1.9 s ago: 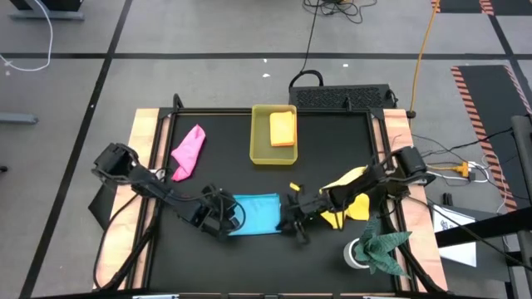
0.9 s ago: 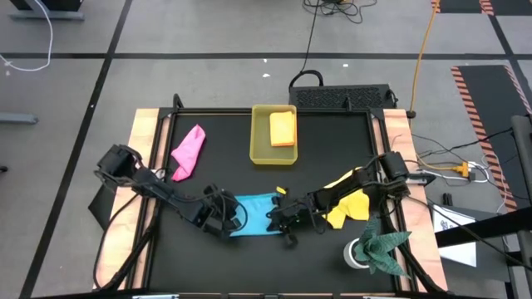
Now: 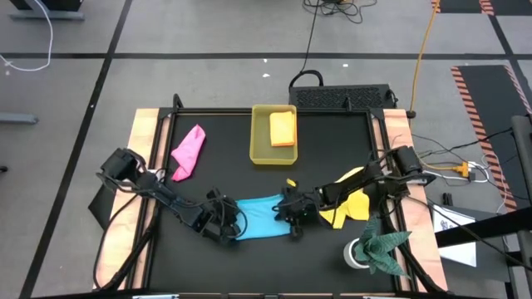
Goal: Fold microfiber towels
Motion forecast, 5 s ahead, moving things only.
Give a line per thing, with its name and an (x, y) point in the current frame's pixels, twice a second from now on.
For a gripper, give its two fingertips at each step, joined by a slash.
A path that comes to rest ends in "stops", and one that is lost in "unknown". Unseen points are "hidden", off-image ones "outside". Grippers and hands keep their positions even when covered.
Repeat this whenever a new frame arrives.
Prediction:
blue microfiber towel: (262, 217) (267, 217) (266, 215) (265, 214) (263, 213) (263, 213) (262, 216) (261, 219) (260, 223) (267, 227) (268, 229)
left gripper: (239, 212)/(239, 217) (245, 213)/(244, 217) (245, 210)/(244, 214) (246, 211)/(246, 217) (248, 218)/(249, 228) (252, 199)/(254, 208) (252, 200)/(253, 209) (251, 202)/(252, 210) (251, 204)/(251, 211) (253, 207)/(254, 215) (254, 214)/(255, 223)
right gripper: (272, 208)/(274, 218) (278, 208)/(277, 212) (284, 208)/(279, 220) (287, 204)/(282, 219) (286, 194)/(284, 205) (278, 224)/(274, 234) (273, 231)/(272, 242) (267, 237)/(269, 249) (262, 243)/(266, 257) (270, 246)/(269, 255) (272, 235)/(272, 242)

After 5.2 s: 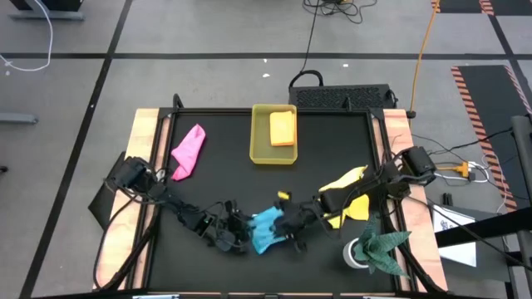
blue microfiber towel: (268, 229) (263, 222) (262, 221) (260, 221) (260, 221) (260, 221) (261, 220) (262, 219) (263, 217) (263, 218) (268, 213)
left gripper: (254, 218)/(254, 228) (246, 213)/(248, 222) (249, 211)/(251, 219) (245, 212)/(244, 220) (246, 211)/(245, 219) (245, 214)/(244, 221) (244, 216)/(243, 224) (244, 219)/(245, 228) (244, 222)/(246, 233) (252, 219)/(252, 230) (250, 214)/(251, 224)
right gripper: (271, 228)/(273, 233) (268, 208)/(269, 226) (266, 214)/(265, 221) (262, 211)/(261, 215) (261, 209)/(260, 214) (258, 205)/(260, 212) (257, 200)/(261, 209) (259, 195)/(264, 203) (260, 189)/(267, 197) (264, 197)/(265, 208) (275, 198)/(273, 203)

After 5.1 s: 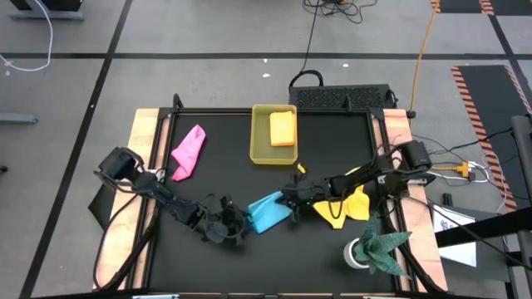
left gripper: (250, 213)/(251, 223) (251, 203)/(253, 211) (248, 205)/(249, 212) (249, 199)/(250, 206) (249, 203)/(249, 211) (252, 205)/(253, 215) (259, 203)/(259, 212) (264, 201)/(265, 211) (266, 202)/(268, 211) (268, 202)/(269, 211) (263, 199)/(264, 208)
right gripper: (277, 198)/(275, 202) (277, 199)/(274, 203) (277, 196)/(274, 200) (280, 198)/(278, 203) (280, 195)/(281, 200) (282, 196)/(283, 201) (286, 201)/(286, 208) (286, 207)/(288, 216) (283, 213)/(285, 226) (280, 218)/(283, 232) (278, 217)/(281, 226)

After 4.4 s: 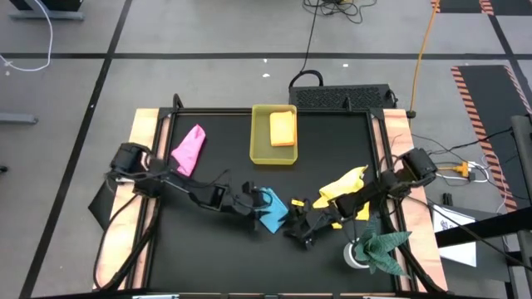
blue microfiber towel: (269, 209) (269, 208) (270, 207) (272, 206) (273, 206) (274, 207) (272, 208) (267, 163) (266, 126) (267, 115) (266, 117)
left gripper: (269, 203)/(270, 212) (264, 199)/(265, 209) (261, 198)/(262, 208) (267, 206)/(267, 217) (271, 212)/(270, 221) (272, 205)/(272, 214) (252, 197)/(255, 207) (241, 194)/(243, 203) stops
right gripper: (280, 218)/(283, 233) (279, 217)/(282, 227) (278, 216)/(280, 222) (279, 215)/(281, 224) (280, 214)/(283, 228) (279, 214)/(286, 225) (280, 214)/(284, 221) (274, 167)/(275, 171) (270, 128)/(270, 132) (269, 117)/(270, 121) (266, 124)/(267, 128)

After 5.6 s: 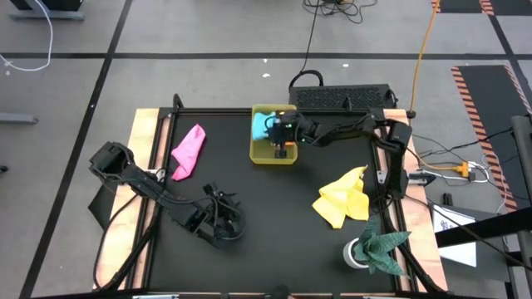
yellow microfiber towel: (343, 199) (343, 199) (343, 199) (343, 199) (343, 199) (343, 199) (343, 199) (339, 200) (320, 203) (298, 224) (283, 229)
left gripper: (238, 194)/(240, 203) (238, 194)/(241, 203) (241, 194)/(244, 202) (241, 194)/(244, 202) (241, 194)/(244, 203) (241, 197)/(244, 206) (242, 197)/(245, 206) (243, 194)/(246, 203) (243, 195)/(247, 203) (248, 198)/(251, 207) (254, 208)/(257, 218)
right gripper: (265, 130)/(266, 134) (265, 130)/(264, 140) (264, 129)/(263, 140) (266, 125)/(265, 138) (264, 121)/(263, 132) (273, 146)/(274, 155) (293, 180)/(298, 186) (310, 185)/(320, 191) (313, 182)/(320, 188) (303, 206)/(301, 212) (283, 206)/(283, 210)

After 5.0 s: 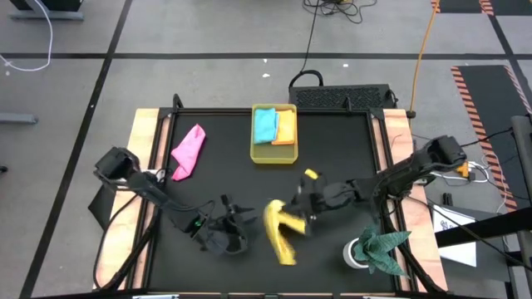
yellow microfiber towel: (283, 229) (280, 211) (282, 205) (284, 206) (285, 206) (285, 207) (285, 207) (285, 207) (284, 208) stops
left gripper: (254, 208)/(257, 218) (247, 210)/(250, 220) (244, 200)/(247, 209) (238, 179)/(240, 189) (249, 187)/(252, 196) (244, 193)/(247, 200) (244, 192)/(246, 200) (243, 192)/(245, 200) (242, 208)/(244, 211) (240, 230)/(242, 233) (242, 228)/(244, 231)
right gripper: (283, 206)/(283, 210) (305, 217)/(305, 221) (309, 203)/(309, 212) (305, 189)/(304, 199) (305, 189)/(304, 199) (305, 189)/(304, 199) (305, 189)/(304, 199) (305, 189)/(304, 199) (305, 191)/(305, 202) (305, 196)/(306, 208) (306, 199)/(307, 213)

